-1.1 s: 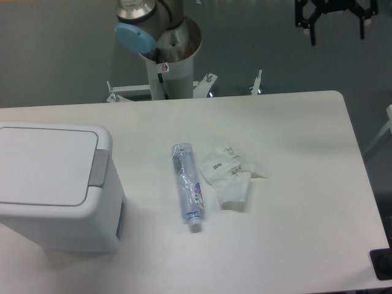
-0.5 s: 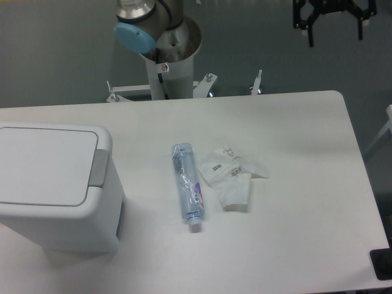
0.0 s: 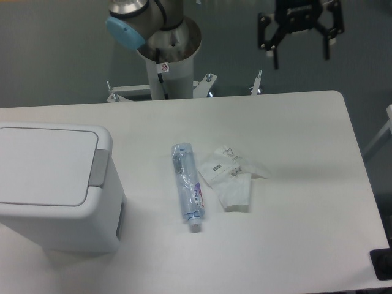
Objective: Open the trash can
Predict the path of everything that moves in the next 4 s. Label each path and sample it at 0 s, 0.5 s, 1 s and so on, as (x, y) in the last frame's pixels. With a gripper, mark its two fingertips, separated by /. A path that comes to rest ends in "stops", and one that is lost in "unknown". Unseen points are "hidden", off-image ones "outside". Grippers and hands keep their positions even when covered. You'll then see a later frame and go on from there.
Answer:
gripper: (326, 58)/(278, 67) (276, 93)/(229, 100) (214, 138)/(168, 140) (169, 154)/(123, 151) (157, 166)/(113, 164) (151, 171)/(107, 168) (150, 173)/(106, 171) stops

